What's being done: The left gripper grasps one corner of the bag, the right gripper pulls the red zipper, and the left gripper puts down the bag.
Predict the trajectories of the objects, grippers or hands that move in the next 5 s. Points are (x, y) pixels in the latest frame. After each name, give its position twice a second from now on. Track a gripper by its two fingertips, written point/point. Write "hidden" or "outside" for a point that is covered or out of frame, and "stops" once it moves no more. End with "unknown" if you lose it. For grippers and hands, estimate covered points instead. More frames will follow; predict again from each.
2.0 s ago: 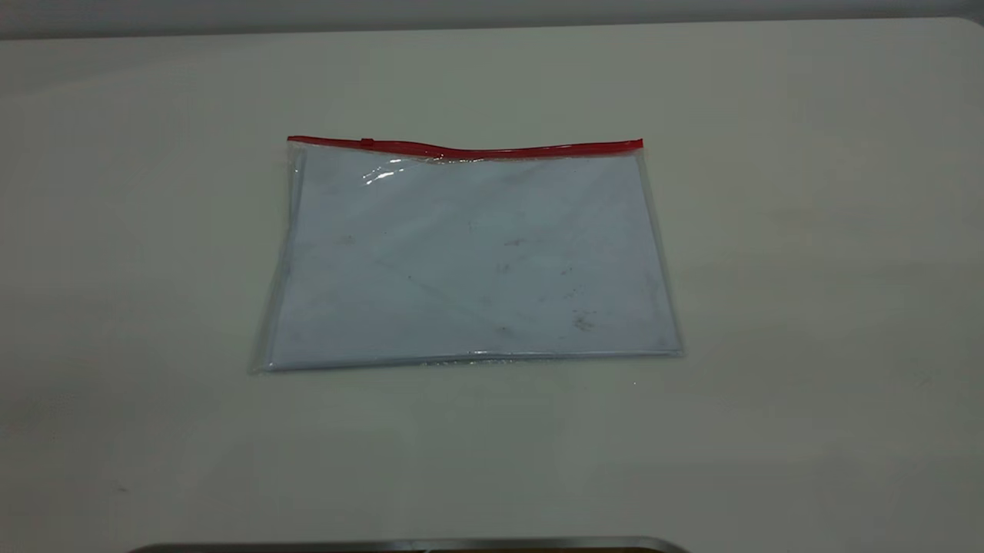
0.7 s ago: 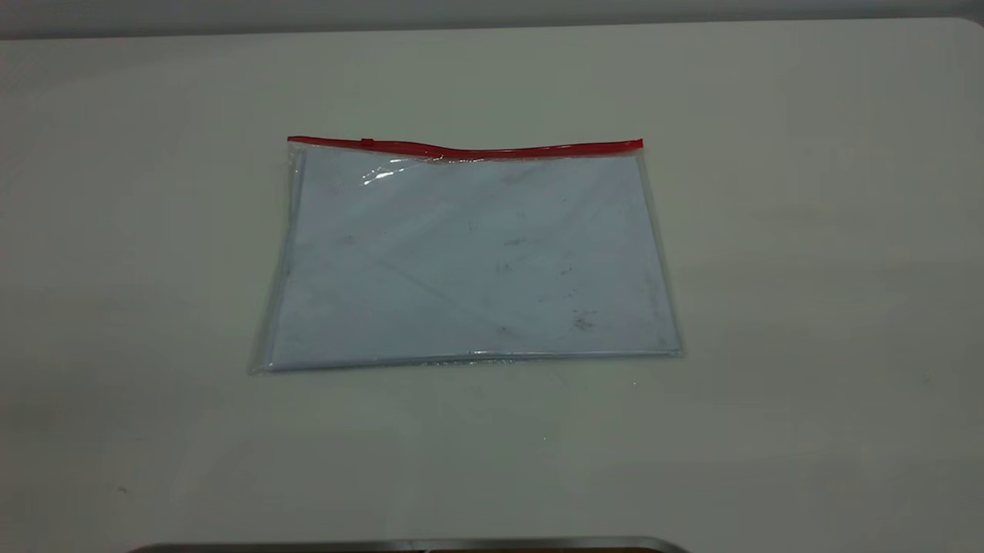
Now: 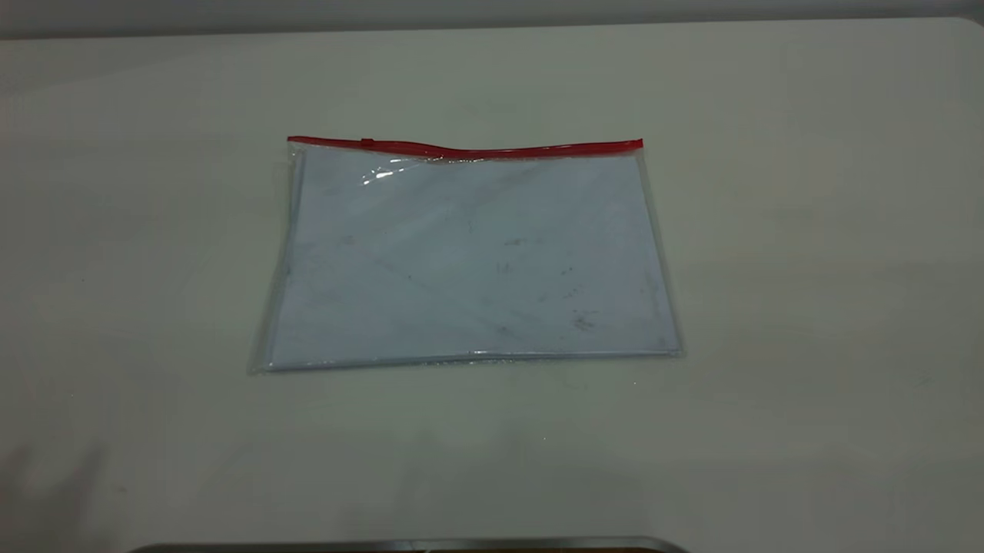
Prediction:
clear plastic bag with red zipper: (469, 255) (469, 255) (469, 255) (469, 255) (469, 255) (469, 255) (476, 254) (503, 257) (531, 259) (557, 265) (577, 287)
robot's left gripper: outside outside (172, 40)/(221, 14) (256, 133)/(295, 116) (276, 176)/(312, 160) (298, 194)/(330, 177) (326, 186)/(336, 181) (357, 99)/(357, 100) (438, 56)/(436, 60) (513, 92)/(510, 96) (536, 111)/(532, 115)
robot's right gripper: outside outside outside outside outside outside outside outside outside (686, 64)/(730, 42) (609, 100)/(644, 84)

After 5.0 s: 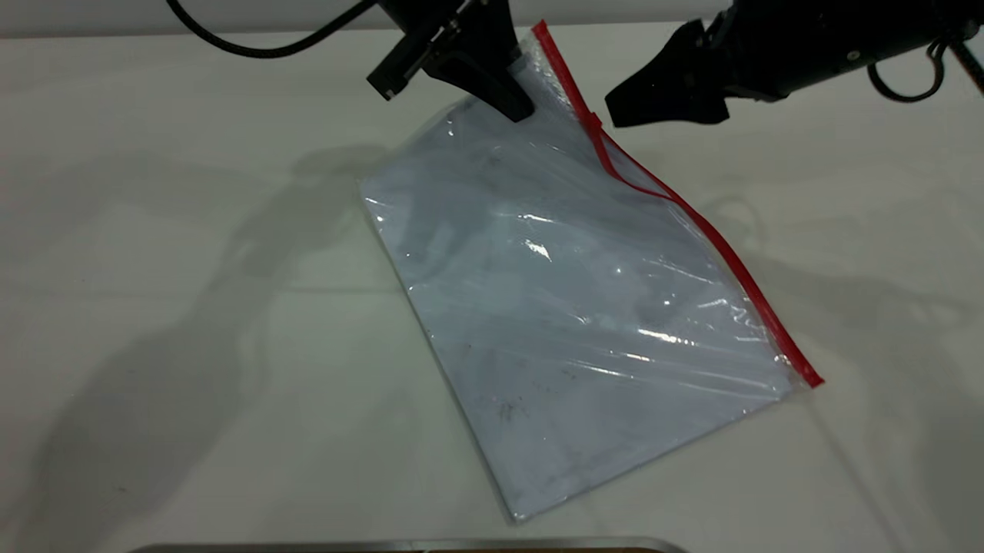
clear plastic bag with red zipper: (577, 287) (586, 287) (595, 287) (602, 286) (599, 279) (595, 271) (585, 264) (565, 237) (557, 219) (556, 227) (539, 242)
robot's left gripper: (536, 111)/(532, 115) (574, 108)/(570, 112) (587, 97)/(584, 101) (587, 101)/(585, 105) (597, 87)/(595, 92) (596, 86)/(594, 90) (583, 82)/(581, 87) (570, 52)/(568, 56) (542, 42)/(540, 46) (525, 49)/(523, 53) (510, 56)/(509, 60)
robot's right gripper: (609, 100)/(644, 84) (601, 116)/(635, 102) (607, 114)/(631, 104) (631, 115)/(633, 114) (651, 121)/(653, 120) (659, 142)/(661, 141) (663, 154)/(666, 153) (670, 158)/(674, 157) (685, 177)/(689, 175) (697, 213)/(701, 211) (708, 290)/(713, 289)

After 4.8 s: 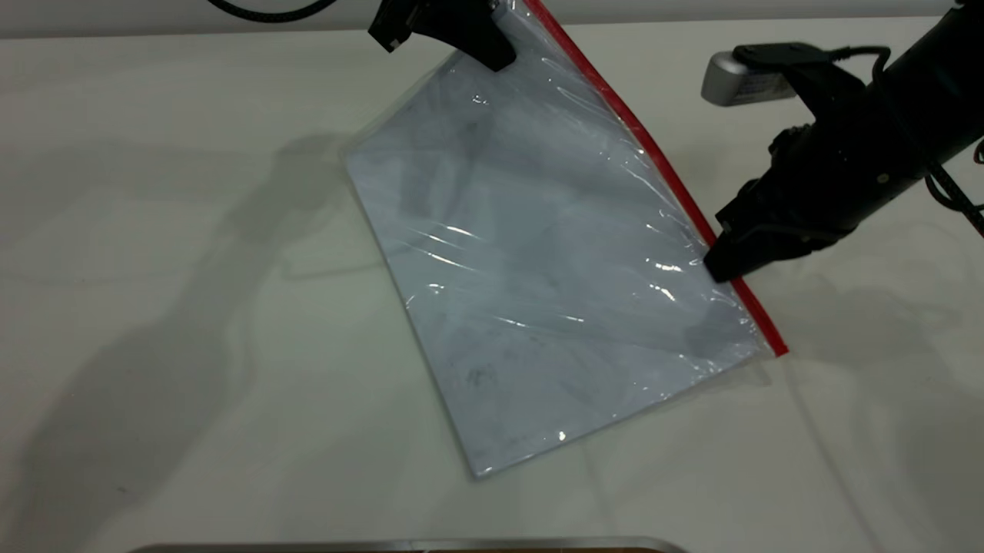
clear plastic bag with red zipper: (546, 238) (526, 251) (515, 255) (510, 245) (518, 261) (524, 275) stops
robot's left gripper: (513, 56)/(511, 60) (503, 57)/(501, 61) (500, 57)/(498, 61) (498, 41)/(492, 60) (467, 6)/(479, 38) outside outside outside outside outside outside
robot's right gripper: (712, 268)/(716, 267) (708, 335)/(712, 334) (718, 369)/(724, 368) (710, 370)/(743, 366) (669, 234)/(710, 227) outside outside outside outside outside outside

